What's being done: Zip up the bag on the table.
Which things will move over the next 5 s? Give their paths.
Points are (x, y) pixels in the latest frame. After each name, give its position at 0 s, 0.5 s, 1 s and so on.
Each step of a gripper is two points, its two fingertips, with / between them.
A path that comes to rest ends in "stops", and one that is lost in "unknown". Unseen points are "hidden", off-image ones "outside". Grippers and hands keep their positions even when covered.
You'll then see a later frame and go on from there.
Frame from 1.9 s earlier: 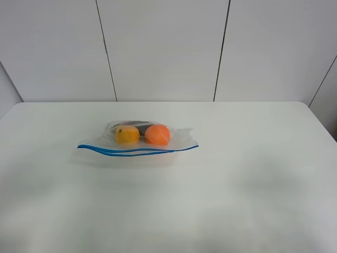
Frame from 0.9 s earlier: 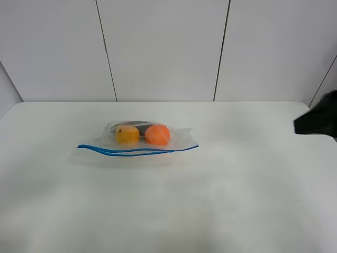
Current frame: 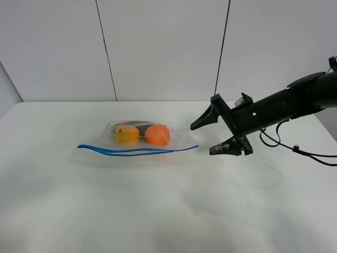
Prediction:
right gripper: (191, 128)/(210, 152) (183, 137)/(193, 152) (182, 144)/(188, 153) (184, 147)/(186, 151) (184, 146)/(186, 149) (184, 145)/(185, 148) (182, 144)/(184, 147) (180, 143)/(182, 146) (178, 142)/(180, 145) (178, 140)/(179, 144) (177, 138)/(178, 141)

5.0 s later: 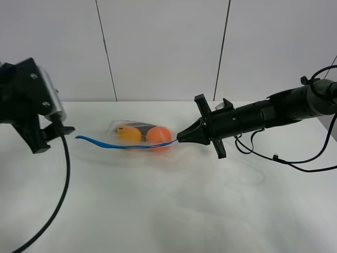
left gripper: (57, 112)/(74, 129) (124, 124)/(135, 145) (159, 134)/(164, 149) (166, 141)/(167, 144) (166, 142)/(167, 144) (154, 139)/(155, 141) (127, 133)/(128, 135) (102, 128)/(102, 130) (85, 127)/(85, 128) stops

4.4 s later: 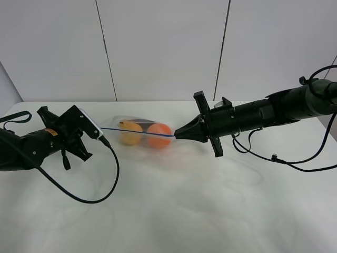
left gripper: (84, 127)/(85, 129) (84, 127)/(84, 130) (85, 127)/(84, 130) (80, 128)/(79, 133) (54, 132)/(60, 142) (29, 135)/(42, 151) outside outside outside outside outside
right gripper: (174, 135)/(176, 138) (175, 135)/(176, 139) (175, 136)/(177, 139) (176, 137)/(177, 140) (176, 137)/(177, 140) (175, 137)/(177, 140) (175, 137)/(177, 140) (175, 137)/(176, 140) (175, 137)/(176, 140) (172, 131)/(180, 145) (191, 123)/(212, 135)

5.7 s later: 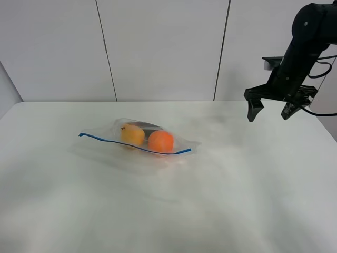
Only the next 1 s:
right gripper: (251, 121)/(284, 119) (272, 134)/(311, 131) (300, 182)/(332, 182)

